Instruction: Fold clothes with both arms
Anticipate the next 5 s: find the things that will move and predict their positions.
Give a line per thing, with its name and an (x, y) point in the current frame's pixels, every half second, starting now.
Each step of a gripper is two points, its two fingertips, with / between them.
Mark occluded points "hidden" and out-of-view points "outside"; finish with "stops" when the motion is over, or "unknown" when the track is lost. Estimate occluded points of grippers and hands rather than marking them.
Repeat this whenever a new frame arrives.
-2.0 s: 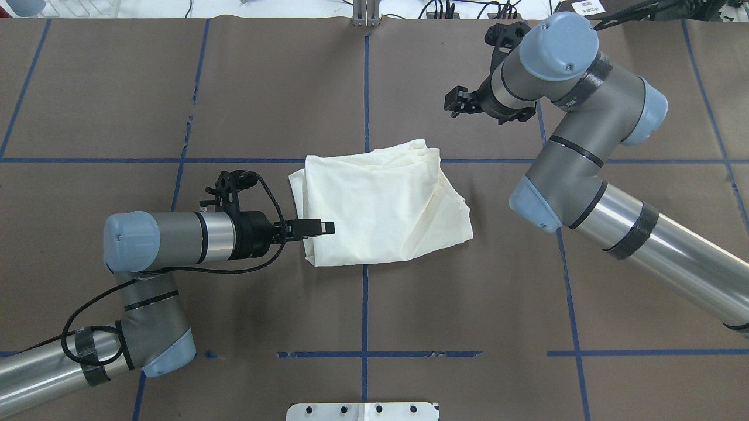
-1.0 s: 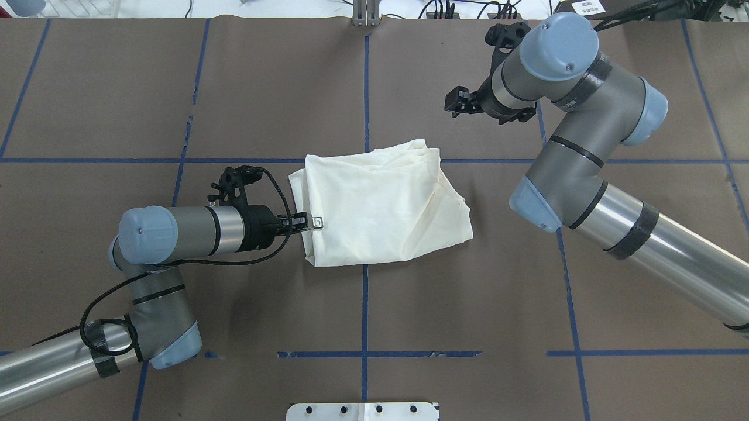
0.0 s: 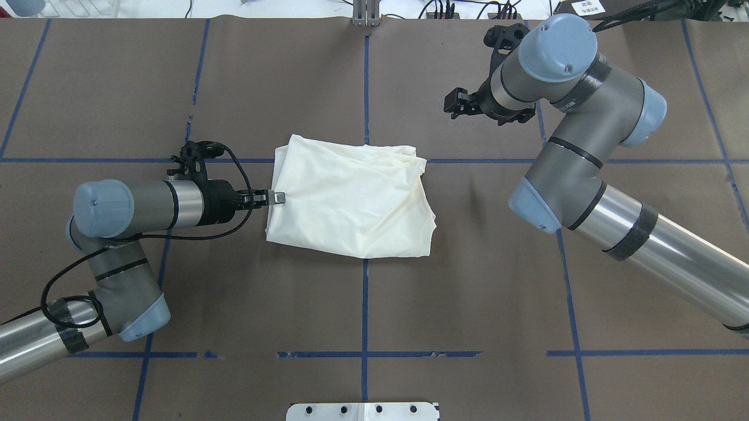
robot's left gripper: (283, 197)/(284, 197) (259, 184)/(282, 180) (280, 193)/(308, 183) (289, 216)/(317, 207) (277, 221)/(304, 212) (278, 230)/(306, 222) (267, 207)/(298, 200) (209, 155)/(247, 160) (74, 94)/(120, 120) outside outside
robot's right gripper: (453, 115)/(496, 121) (453, 115)/(495, 121) (454, 115)/(497, 121) (456, 116)/(498, 122) (456, 117)/(498, 124) (456, 118)/(499, 125) (467, 113)/(510, 119) (561, 109)/(609, 107) outside outside outside

